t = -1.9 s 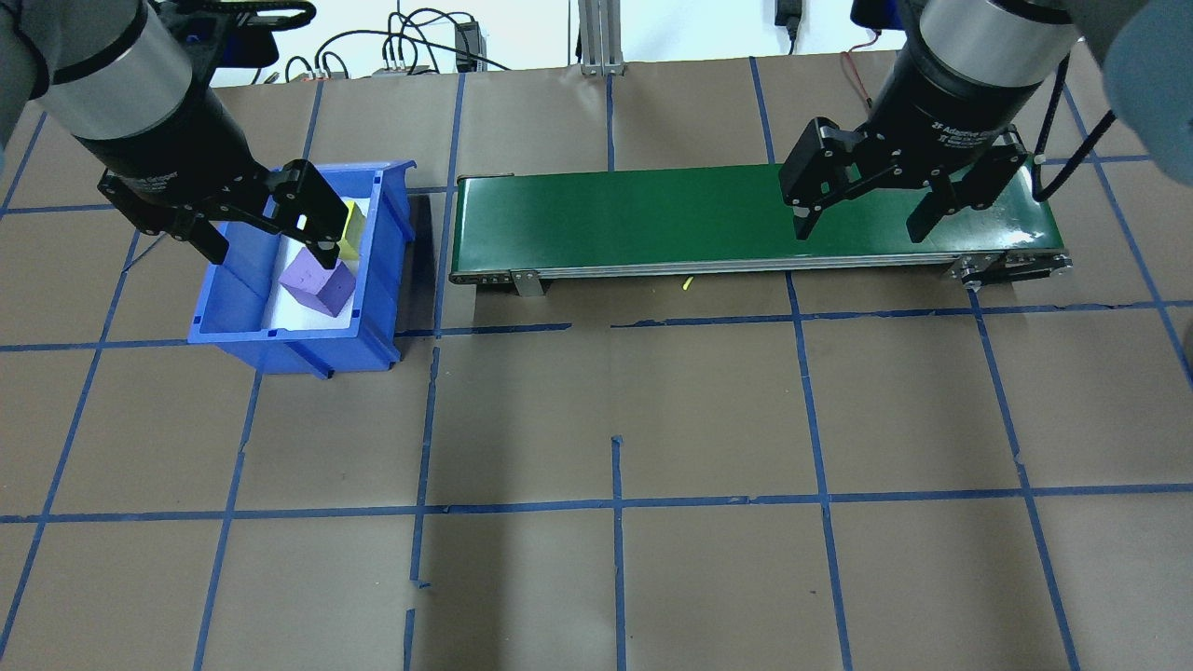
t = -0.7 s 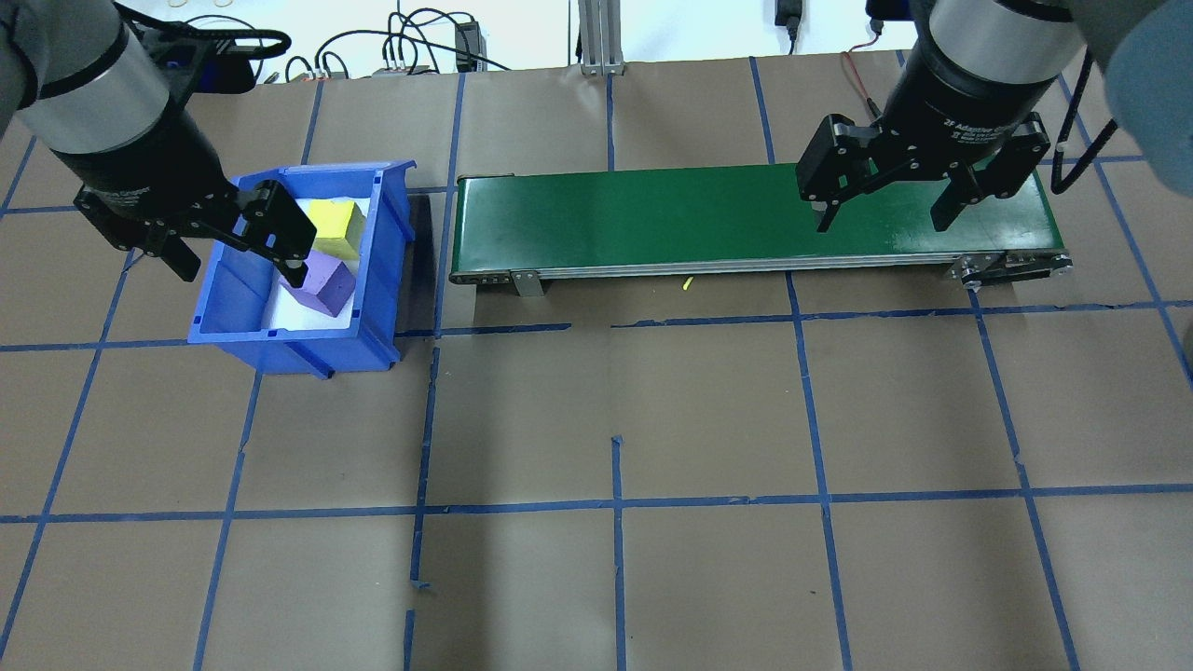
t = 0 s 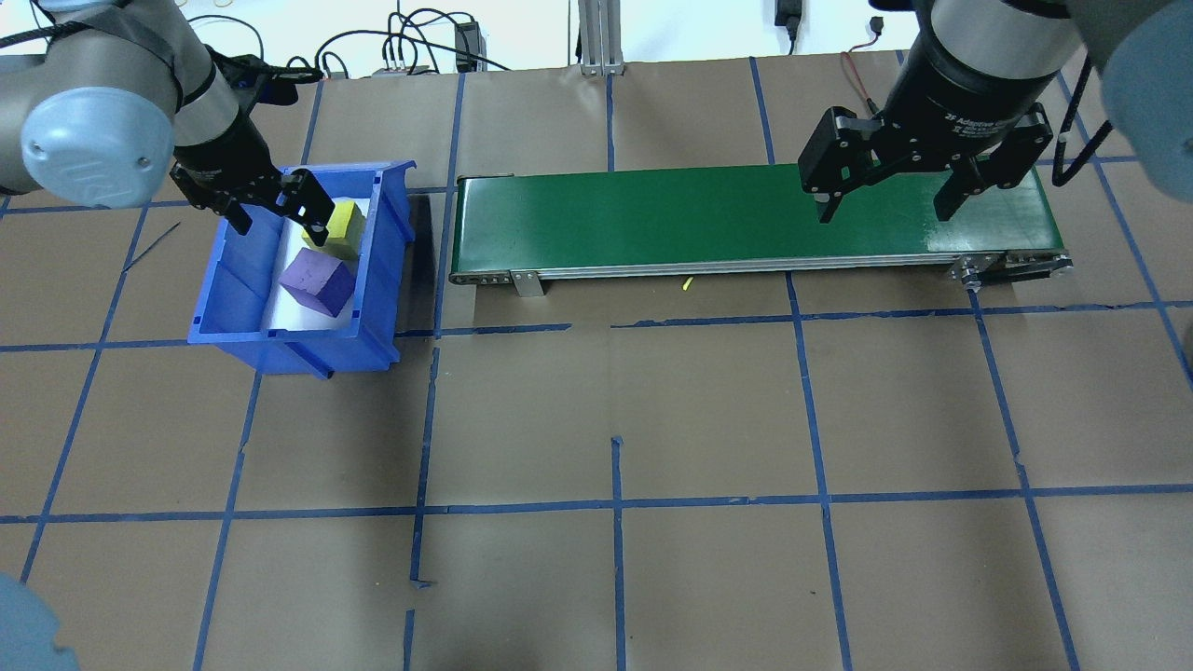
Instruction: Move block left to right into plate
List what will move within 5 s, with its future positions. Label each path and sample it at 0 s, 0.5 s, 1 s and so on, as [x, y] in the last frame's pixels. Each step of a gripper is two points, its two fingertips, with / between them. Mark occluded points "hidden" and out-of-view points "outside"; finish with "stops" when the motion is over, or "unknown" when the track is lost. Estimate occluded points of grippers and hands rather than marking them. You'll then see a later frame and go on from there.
purple cube: [319, 281] [319, 281] [319, 281] [319, 281] [317, 280] [311, 264] [347, 219] [403, 189] [459, 203] [501, 214] [518, 216]
robot's left gripper: [249, 229]/[320, 239] [270, 240]/[335, 250] [290, 258]/[351, 266] [287, 263]/[345, 269] [310, 282]/[322, 284] [294, 267]/[307, 268] [296, 213]/[312, 213] [403, 191]/[420, 188] [471, 206]/[494, 203] [464, 212]/[531, 200] [460, 195]/[529, 183]

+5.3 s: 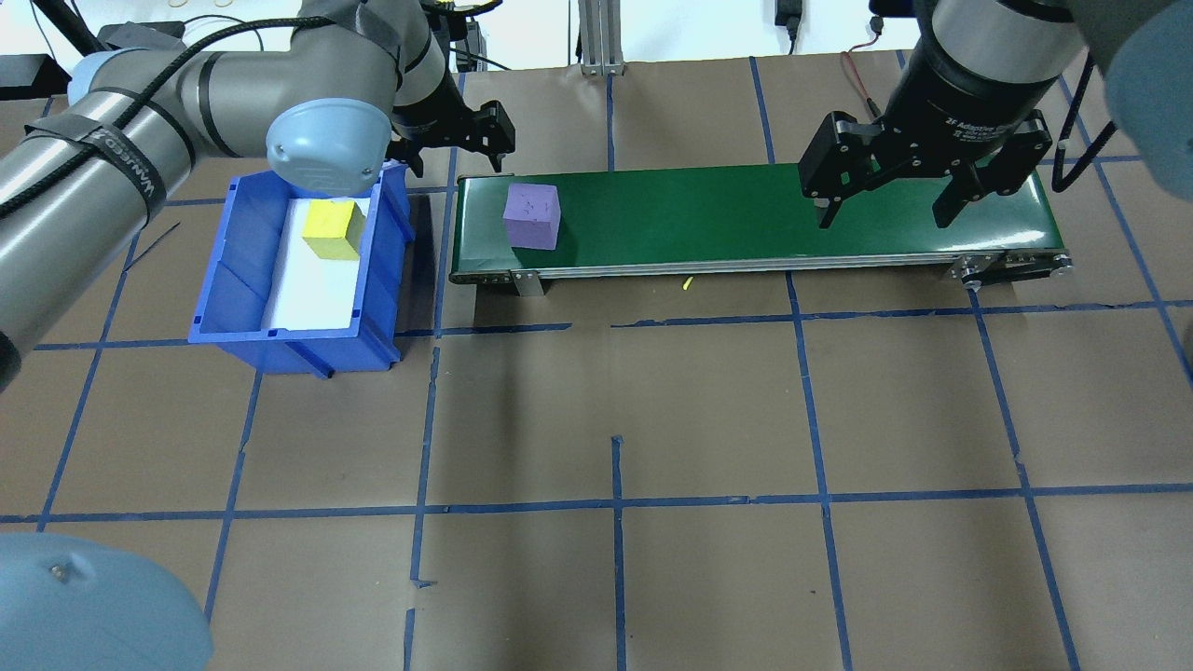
purple cube: [531, 216] [557, 215] [579, 214] [602, 213] [625, 213] [646, 211] [669, 210] [693, 209] [717, 208] [741, 207] [765, 205]
yellow cube: [334, 229] [334, 229] [334, 229] [334, 229] [334, 229] [326, 214] [321, 187] [347, 168] [425, 180] [506, 203] [524, 205]
robot's left gripper: [421, 168]/[494, 164] [325, 163]/[397, 164] [279, 185]/[347, 188] [291, 204]/[355, 205] [325, 226]/[347, 226] [326, 218]/[340, 218] [297, 183]/[313, 183] [337, 160]/[354, 159] [448, 179]/[464, 177] [480, 197]/[533, 193] [467, 181]/[535, 177]

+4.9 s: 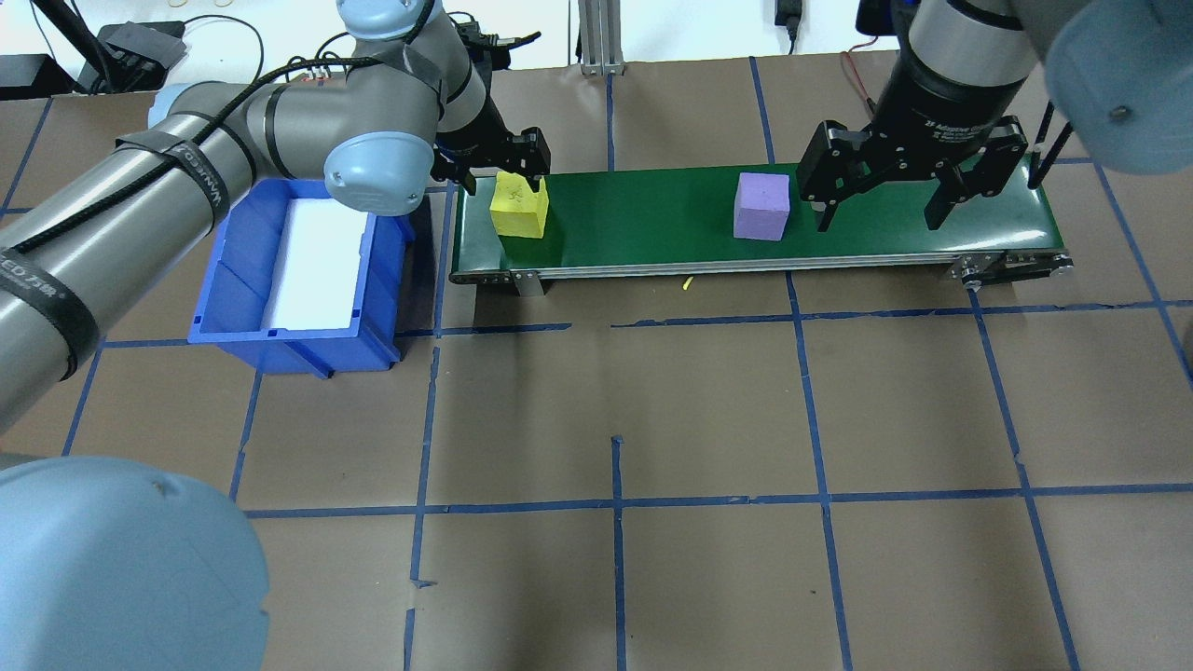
purple cube: [761, 205] [785, 205] [809, 205] [836, 203] [860, 201] [885, 201] [909, 200] [932, 199] [949, 198] [964, 198] [986, 194]
yellow cube: [520, 205] [543, 203] [566, 203] [591, 203] [615, 201] [639, 200] [663, 199] [688, 198] [713, 197] [737, 196] [762, 196]
robot's left gripper: [472, 188]/[539, 184] [400, 168]/[477, 169] [294, 203]/[382, 204] [274, 219]/[367, 219] [259, 228]/[357, 229] stops
robot's right gripper: [823, 222]/[926, 221] [796, 242]/[885, 241] [791, 234]/[873, 234] [865, 180]/[944, 185] [930, 168]/[996, 182] [925, 165]/[976, 184] [921, 165]/[970, 189] [920, 167]/[969, 195] [926, 178]/[976, 204] [939, 198]/[961, 208] [974, 196]/[996, 204]

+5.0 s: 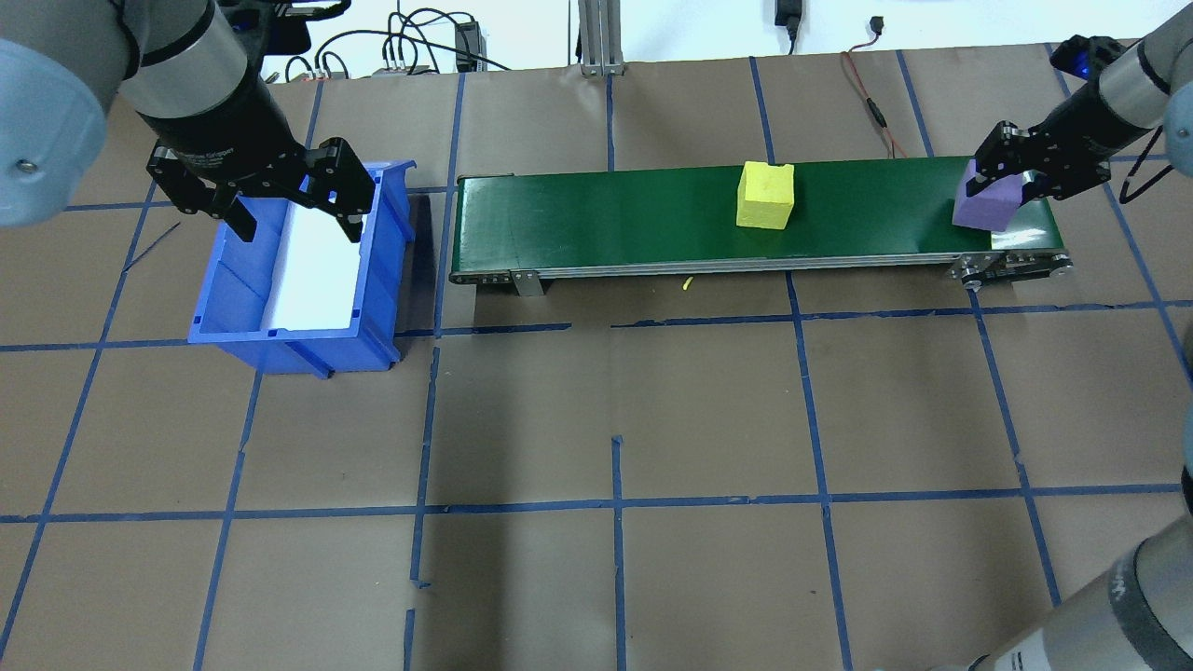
yellow cube: [764, 196] [792, 194] [817, 193] [840, 192] [865, 191] [889, 190] [914, 190] [940, 188] [965, 187] [977, 186] [985, 184]
robot's right gripper: [982, 196]/[1004, 203] [1136, 232]/[1162, 237] outside outside outside outside [1106, 156]/[1180, 172] [991, 142]/[1057, 162] [957, 163]/[1014, 182] [954, 172]/[997, 186] [972, 182]/[996, 189]

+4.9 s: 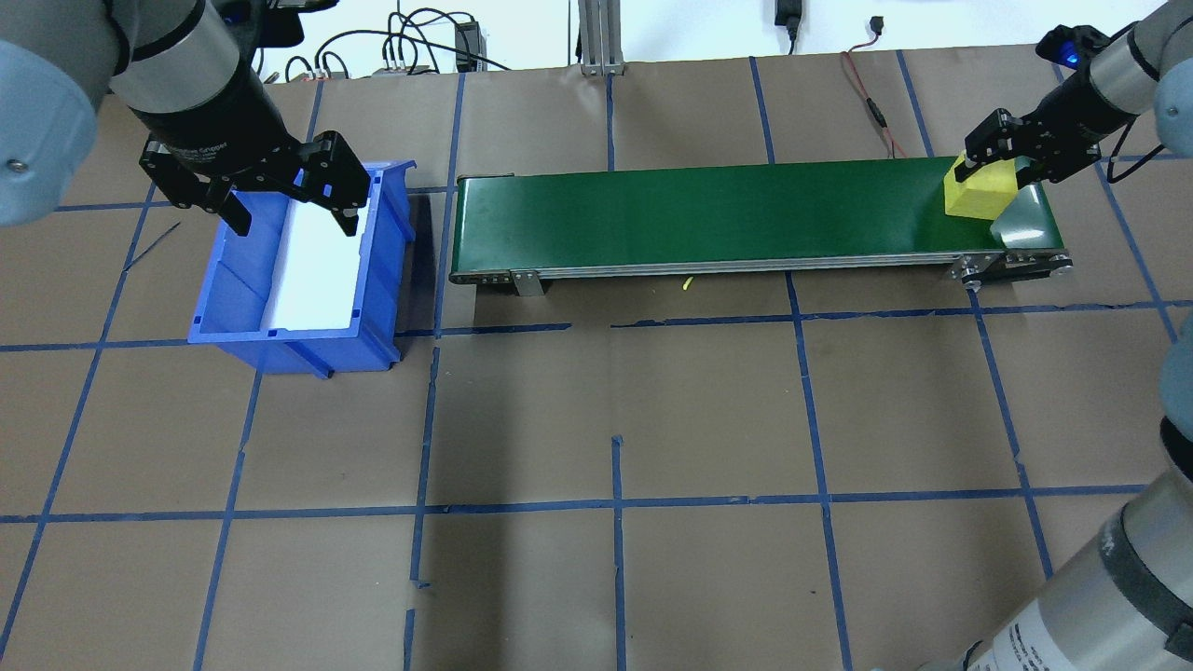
yellow cube: [981, 185] [1003, 180] [1069, 224] [1191, 324] hidden hidden hidden hidden hidden hidden hidden
robot's right gripper: [968, 182]/[991, 188] [993, 173]/[1019, 181] [1063, 222]/[1094, 229] outside outside outside outside outside outside outside outside

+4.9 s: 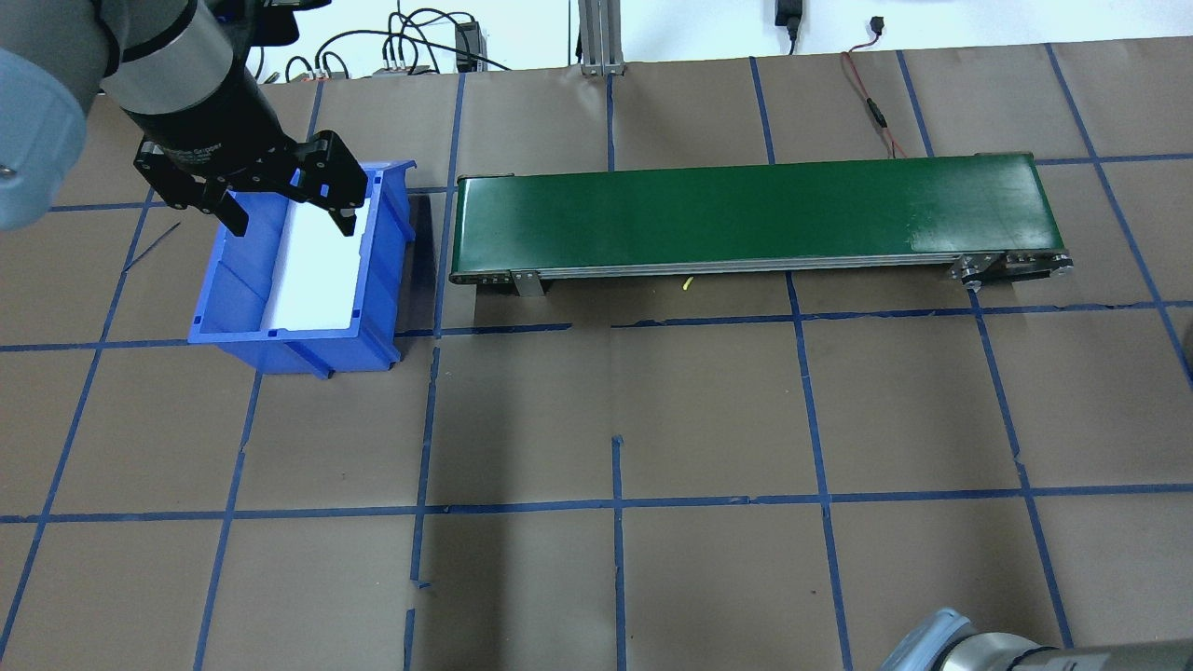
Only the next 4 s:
robot's right gripper: outside outside [1056, 118]/outside [904, 151]/[1040, 151] [871, 212]/[994, 211] [852, 276]/[965, 275] [839, 220]/[949, 220] [826, 214]/[934, 214] [842, 193]/[952, 189]

